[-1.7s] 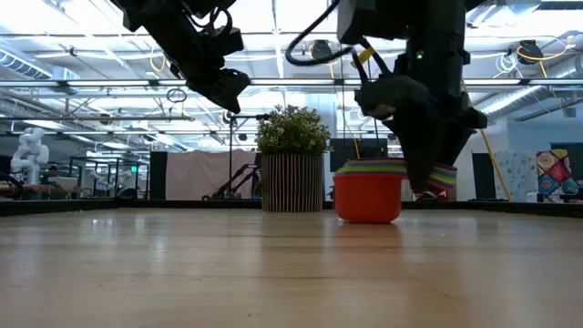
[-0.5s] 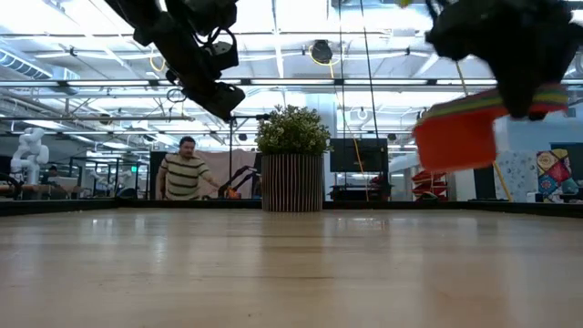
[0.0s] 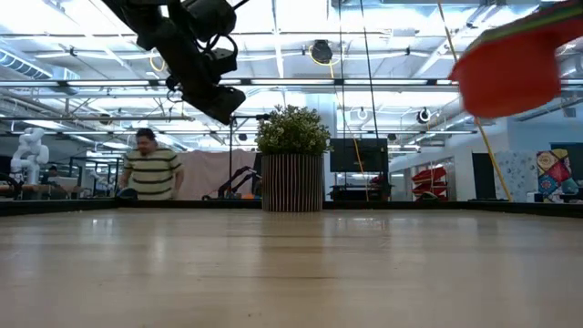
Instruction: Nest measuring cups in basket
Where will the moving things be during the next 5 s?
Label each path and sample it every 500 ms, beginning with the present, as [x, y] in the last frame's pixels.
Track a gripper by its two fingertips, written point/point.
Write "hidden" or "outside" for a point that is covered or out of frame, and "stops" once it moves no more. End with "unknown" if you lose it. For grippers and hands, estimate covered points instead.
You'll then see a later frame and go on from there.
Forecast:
robot's left gripper: [218, 117]/[229, 123] [205, 125]/[217, 131] [204, 127]/[217, 132] [208, 125]/[221, 130] [207, 126]/[220, 130] [207, 126]/[221, 130] [210, 124]/[223, 129] stops

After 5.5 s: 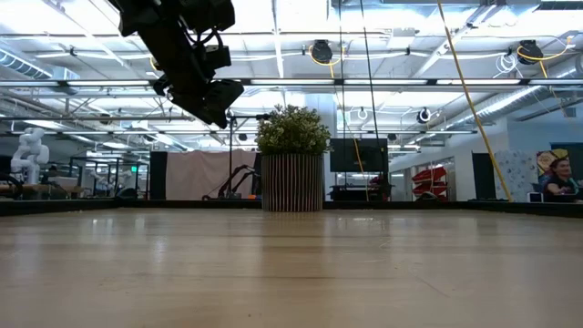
robot's left gripper: [213, 122]/[226, 127] [213, 122]/[226, 126] [213, 122]/[226, 126] [213, 123]/[225, 127] [213, 123]/[225, 127] [213, 123]/[225, 127] [213, 123]/[225, 127] [221, 118]/[233, 122] [297, 54]/[303, 45] [296, 53]/[296, 52] [252, 90]/[252, 90]
robot's right gripper: outside outside outside outside outside outside outside [532, 25]/[534, 38] [449, 24]/[452, 33] [423, 45]/[423, 45] [432, 66]/[432, 66]

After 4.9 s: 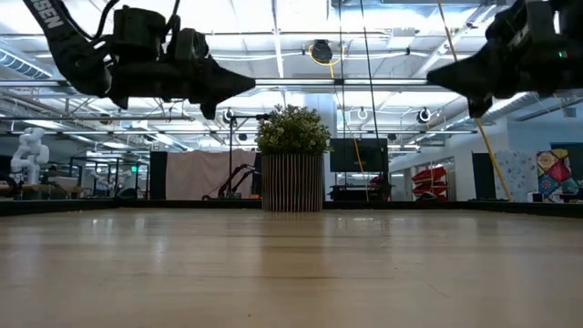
robot's left gripper: [255, 81]/[255, 81] [209, 69]/[209, 69] [175, 95]/[175, 95] [159, 110]/[159, 110] [155, 107]/[155, 107] [152, 97]/[152, 97] [144, 97]/[143, 95] stops
robot's right gripper: [428, 66]/[428, 66] [432, 69]/[432, 69] [432, 62]/[432, 62] [431, 64]/[431, 64] [448, 17]/[448, 17] [460, 34]/[460, 34] [458, 48]/[458, 48] stops

